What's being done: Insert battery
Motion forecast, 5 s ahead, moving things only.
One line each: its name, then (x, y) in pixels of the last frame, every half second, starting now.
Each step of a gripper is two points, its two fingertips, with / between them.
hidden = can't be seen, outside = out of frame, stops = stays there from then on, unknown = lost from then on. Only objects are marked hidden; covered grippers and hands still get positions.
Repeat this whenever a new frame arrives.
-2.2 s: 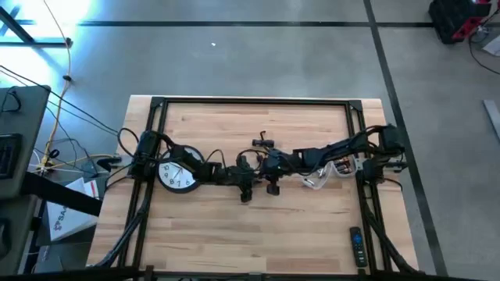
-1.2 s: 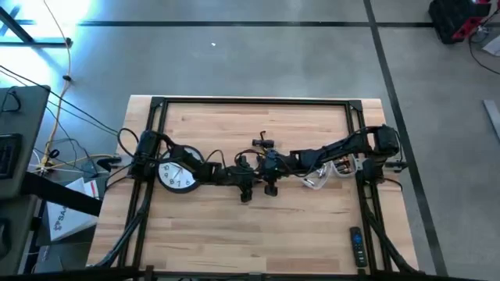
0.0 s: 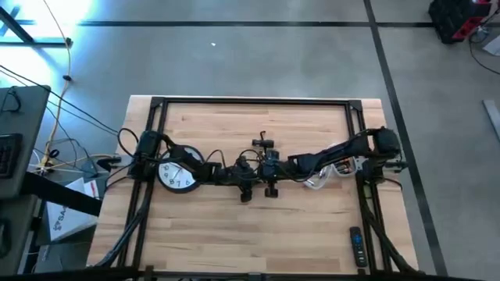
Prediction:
white battery holder: hidden (260, 173) (263, 177) (260, 183) (259, 187) (259, 186) (259, 185) (259, 185) (262, 183) (263, 179) (262, 174)
left gripper: (262, 180)/(262, 173) (262, 180)/(262, 173) (262, 182)/(262, 175) (257, 187)/(259, 181) (254, 190)/(257, 184) (255, 187)/(258, 183) (255, 187)/(258, 182) (253, 188)/(258, 180) (251, 185)/(256, 176) (253, 183)/(254, 172) (256, 183)/(258, 171)
right gripper: (259, 178)/(259, 173) (261, 178)/(261, 172) (265, 183)/(266, 177) (264, 190)/(266, 184) (258, 193)/(261, 182) (256, 190)/(260, 179) (256, 188)/(259, 180) (257, 187)/(260, 181) (260, 186)/(263, 180) (262, 183)/(265, 177) (261, 179)/(264, 173)

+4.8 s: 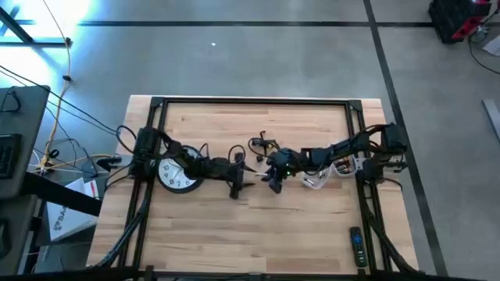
right gripper: (261, 179)/(264, 173) (261, 179)/(264, 173) (260, 180)/(263, 173) (265, 180)/(267, 169) (291, 173)/(293, 162) (307, 175)/(310, 165) (309, 176)/(313, 167) (312, 176)/(315, 167) (312, 173)/(315, 164) stops

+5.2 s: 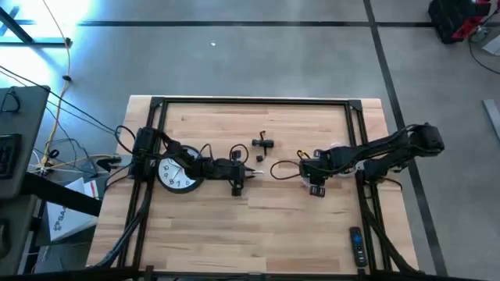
right gripper: (315, 172)/(316, 166) (315, 172)/(316, 167) (314, 171)/(316, 167) (310, 169)/(311, 165) (305, 167)/(307, 163) (295, 167)/(297, 163) (268, 172)/(269, 168) (263, 172)/(263, 168) stops

